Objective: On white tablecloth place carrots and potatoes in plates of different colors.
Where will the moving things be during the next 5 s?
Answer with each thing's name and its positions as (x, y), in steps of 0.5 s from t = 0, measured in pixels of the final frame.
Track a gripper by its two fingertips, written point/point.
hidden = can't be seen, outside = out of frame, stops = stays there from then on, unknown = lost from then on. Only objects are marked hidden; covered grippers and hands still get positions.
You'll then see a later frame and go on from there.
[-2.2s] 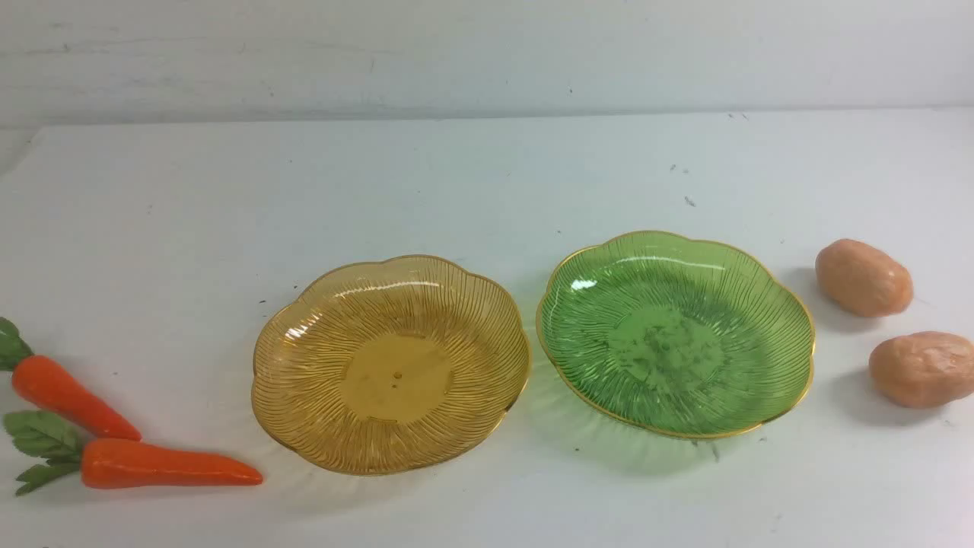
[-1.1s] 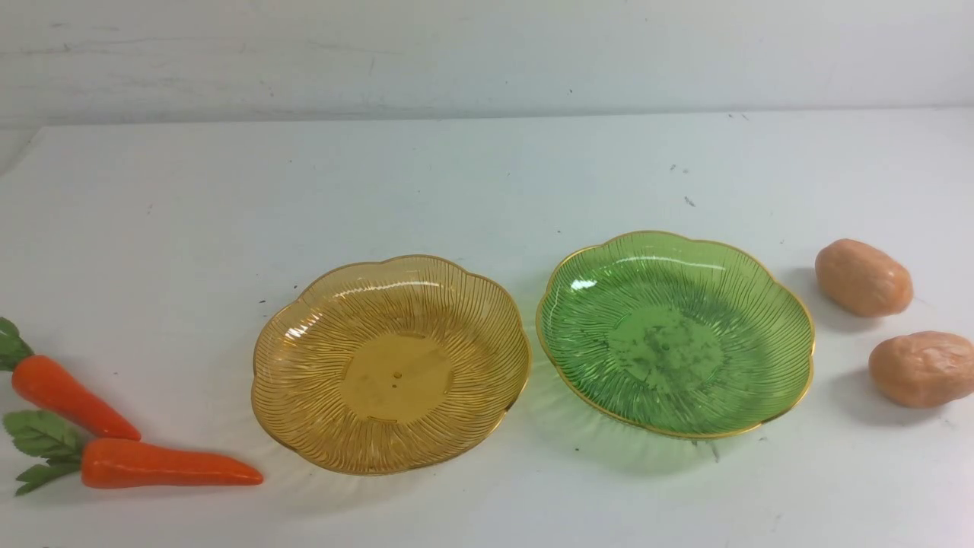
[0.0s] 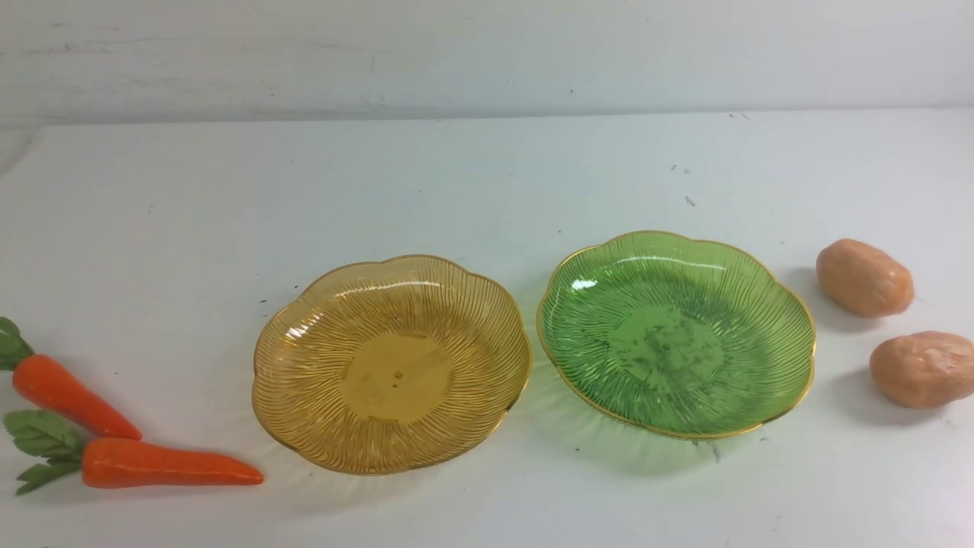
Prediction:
brown potato: (924, 370) (924, 370) (924, 370) (924, 370) (924, 370) (900, 320) (877, 270) (825, 265) (754, 290) (717, 306) (718, 307)
robot's right gripper: outside outside (930, 320)/(941, 322) (957, 296)/outside (910, 335)/outside (894, 379)/(966, 413) (873, 312)/(948, 326) (737, 292)/(805, 289) (714, 330)/(790, 304) (878, 219)/(884, 217) (865, 263)/(873, 262)

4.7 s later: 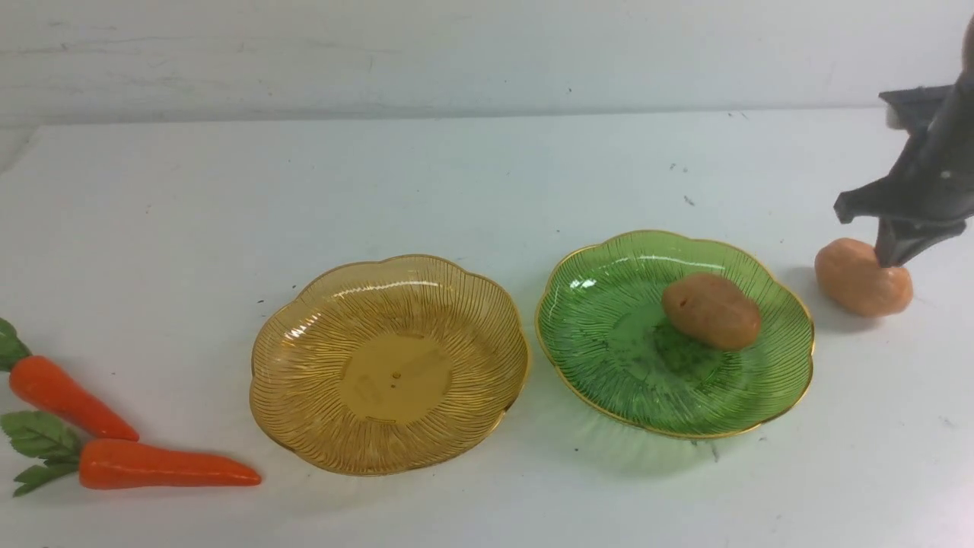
brown potato: (864, 277) (864, 277) (867, 279) (867, 218) (805, 201) (711, 331) (691, 351) (677, 350) stops
robot's left gripper: outside outside outside outside outside outside outside (65, 484)/(65, 483) (139, 328)/(139, 328) (97, 347)/(97, 347) (10, 379)/(43, 367)
robot's right gripper: (893, 251)/(898, 250) (867, 261)/(882, 258) (830, 266)/(902, 251) (857, 262)/(914, 250) (727, 214)/(780, 219) (674, 348)/(740, 333) (709, 275)/(756, 266) (911, 323)/(912, 323) (954, 402)/(954, 402) (966, 440)/(966, 440) (960, 429)/(960, 429)

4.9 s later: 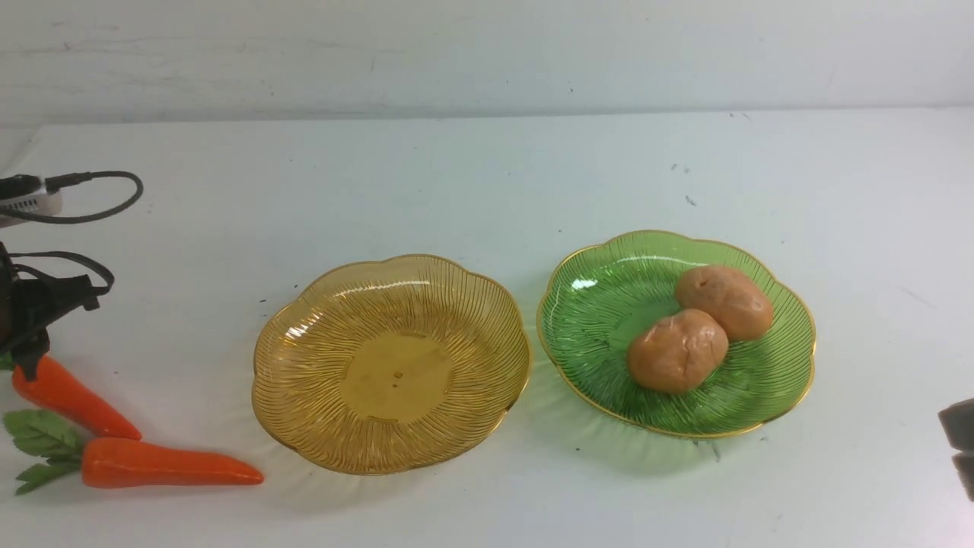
orange carrot with green leaves: (62, 388) (71, 389) (135, 297) (326, 296) (427, 342) stops
orange carrot with green leaves: (134, 461) (128, 473) (125, 500) (125, 515) (125, 515) (123, 517) (122, 518) (122, 518) (119, 540) (233, 373) (345, 375)
robot's left gripper: (18, 380)/(40, 373) (43, 422)/(106, 389) (61, 293)/(88, 279) (384, 297)/(416, 291) (369, 251)/(382, 252) (204, 438)/(222, 444) (140, 465)/(197, 504) (137, 518)/outside (117, 477)/(140, 489) (287, 310)/(312, 312) (341, 311)/(402, 306)
robot's right gripper: (961, 429)/(961, 429) (957, 422)/(957, 422) (954, 412)/(954, 412) (947, 411)/(947, 411) outside outside outside outside outside outside outside

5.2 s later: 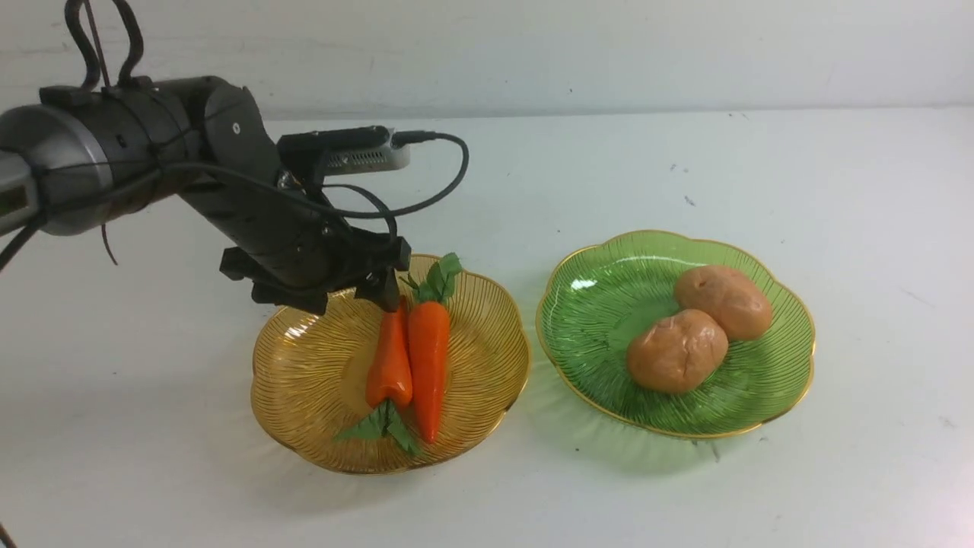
robot's left gripper: (348, 276)/(392, 273) (363, 282)/(363, 282) (357, 285)/(357, 285) (335, 298)/(335, 298) (307, 301)/(307, 301) (225, 326)/(225, 326) (242, 504)/(242, 504) (172, 486)/(172, 486) (165, 487)/(165, 487) outside outside

